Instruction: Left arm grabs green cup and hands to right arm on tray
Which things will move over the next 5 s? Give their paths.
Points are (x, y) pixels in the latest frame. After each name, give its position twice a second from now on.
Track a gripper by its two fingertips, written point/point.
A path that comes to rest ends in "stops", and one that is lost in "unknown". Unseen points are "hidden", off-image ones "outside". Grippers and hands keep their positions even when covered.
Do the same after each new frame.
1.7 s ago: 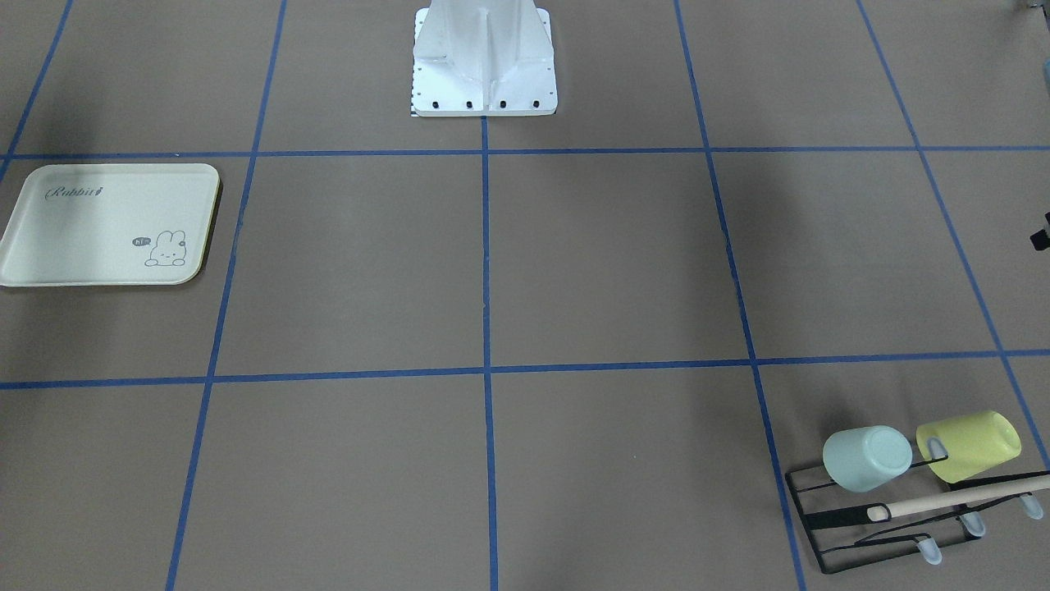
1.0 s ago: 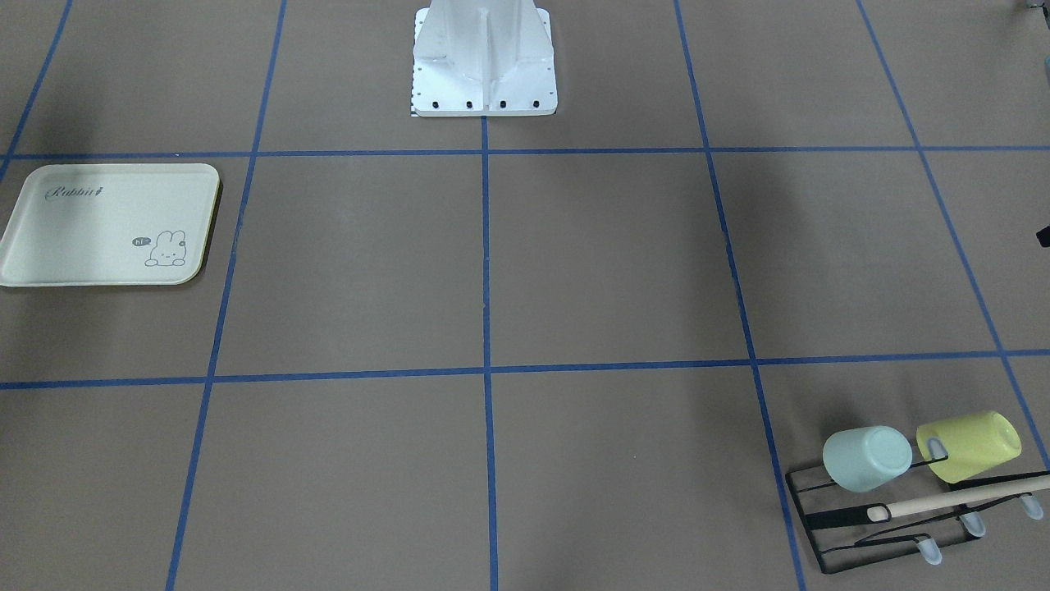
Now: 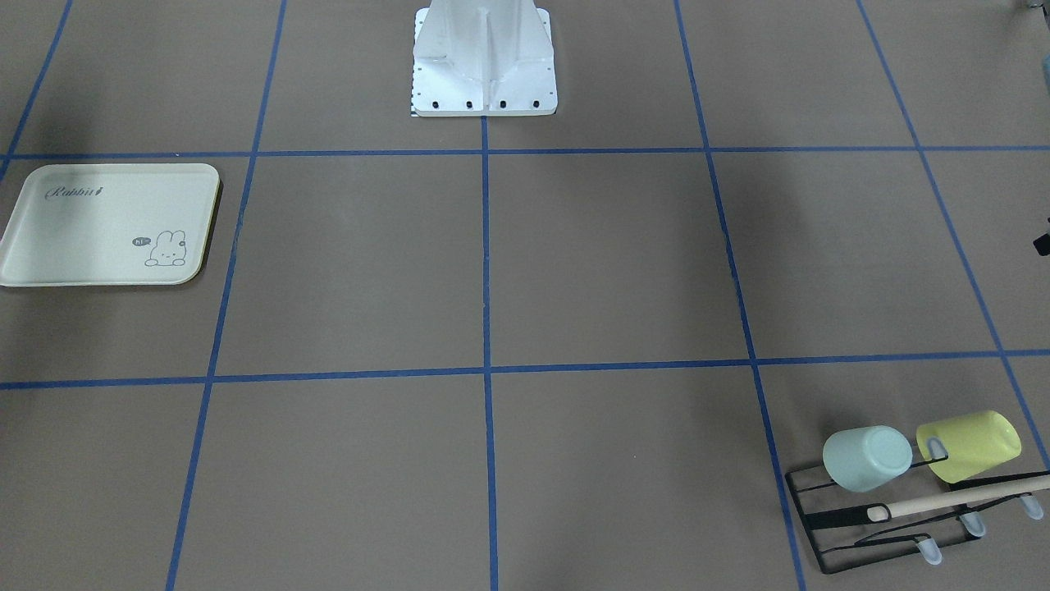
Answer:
pale green cup: (866, 458) (866, 458) (866, 458) (866, 458) (866, 458) (866, 458) (866, 458) (866, 458) (866, 458) (859, 449) (820, 399)
robot's left gripper: outside/(1037, 254) outside/(1017, 274) (1008, 308)/(941, 307) (932, 357)/(862, 358) (909, 403)/(837, 405) (910, 421)/(838, 423) (908, 432)/(837, 434) (906, 439)/(834, 441) (908, 444)/(837, 446) (909, 448)/(848, 450) (944, 453)/(892, 456)

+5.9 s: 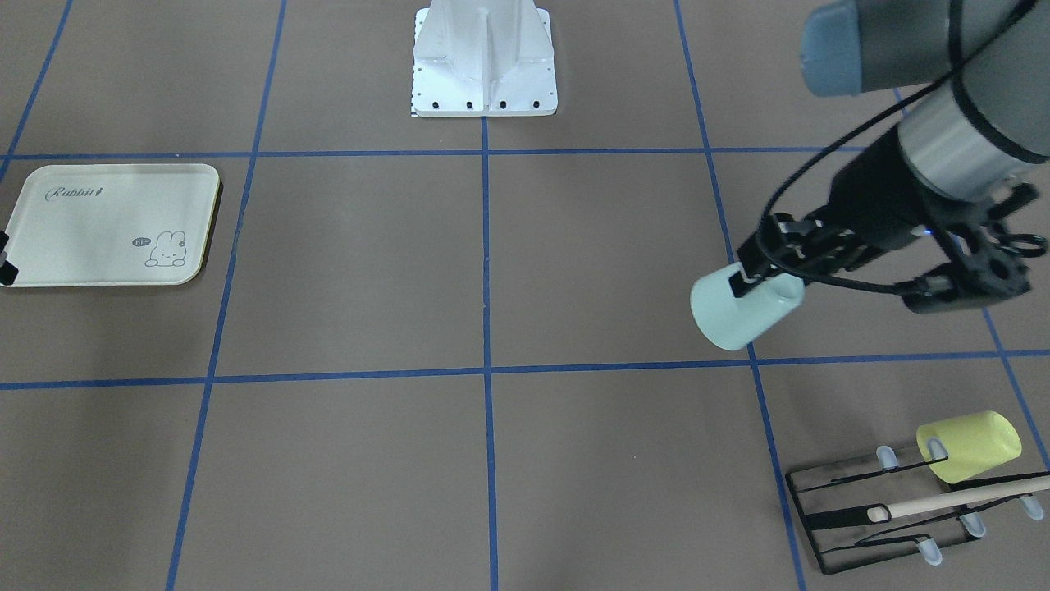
pale green cup: (746, 305) (645, 244) (543, 182) (479, 127) (450, 76) (433, 58) (417, 46) (403, 34) (398, 30) (392, 27) (382, 27)
robot's left gripper: (795, 290)/(746, 294) (627, 235)/(584, 233) (552, 183)/(519, 180) (509, 109)/(486, 107) (473, 63)/(457, 62) (457, 47)/(444, 48) (439, 39)/(425, 41) (430, 27)/(416, 31) (423, 21)/(408, 26) (423, 21)/(407, 27) (449, 15)/(429, 18)
robot's right gripper: (5, 276)/outside (163, 267)/(111, 277) (279, 194)/(250, 216) (338, 121)/(330, 162) (371, 80)/(376, 126) (379, 66)/(392, 114) (380, 38)/(398, 91) (381, 28)/(399, 75) (385, 29)/(401, 70) (399, 47)/(400, 51) (385, 56)/(386, 59)

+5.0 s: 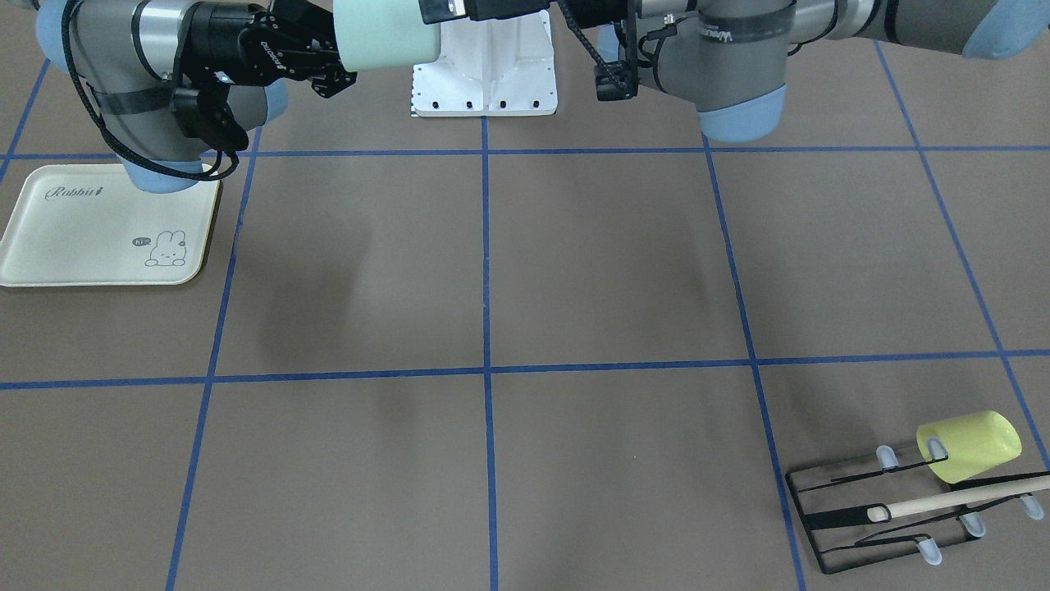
pale green cup: (387, 23) (311, 89) (235, 155) (152, 210) (59, 231) (46, 271) (39, 295) (45, 279) (59, 228) (74, 218) (89, 209)
robot's left gripper: (444, 14)/(424, 17) (501, 48)/(476, 47) (514, 61)/(489, 55) (596, 108)/(574, 100) (731, 171)/(715, 165) (866, 200)/(858, 195) (957, 216)/(948, 212) (1025, 246)/(1004, 247) outside/(1032, 255) outside/(1037, 249) outside/(1034, 246)
robot's right gripper: (389, 54)/(391, 57) (296, 126)/(297, 128) (221, 194)/(222, 196) (137, 230)/(137, 232) (44, 234)/(43, 235) (25, 261)/(24, 261) (16, 306)/(14, 307) (15, 301)/(13, 301) (36, 235)/(33, 235) (57, 219)/(54, 219) (69, 216)/(62, 217)

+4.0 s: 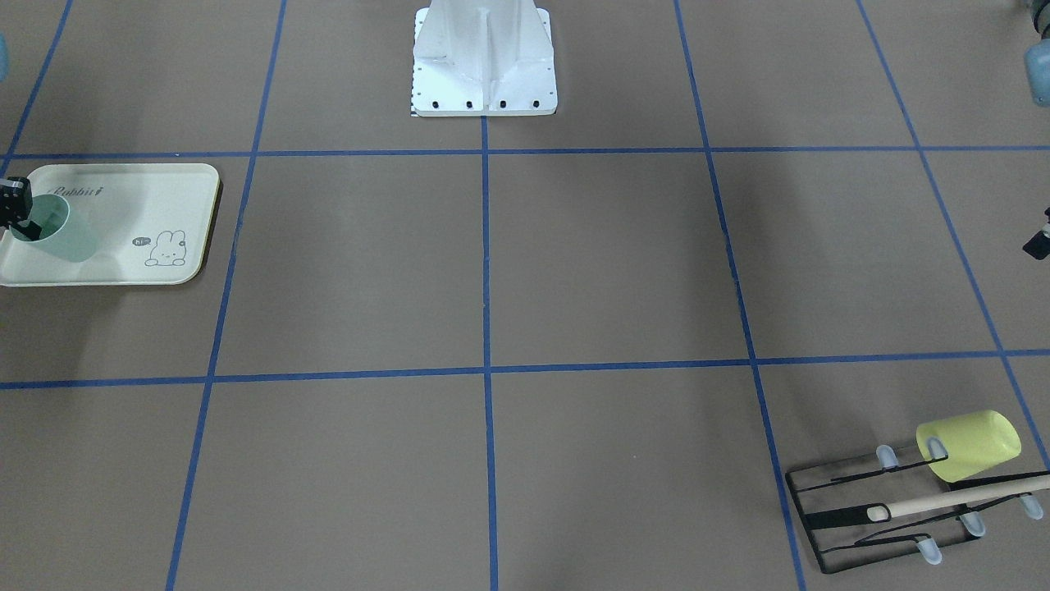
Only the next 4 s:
pale green cup: (59, 228) (74, 218) (89, 209) stops
robot's left gripper: outside/(1032, 255) outside/(1037, 249) outside/(1034, 246) outside/(1022, 233) outside/(1012, 217) outside/(1004, 208) stops
robot's right gripper: (36, 235)/(33, 235) (57, 219)/(54, 219) (69, 216)/(62, 217) (71, 208)/(27, 216) outside outside outside stops

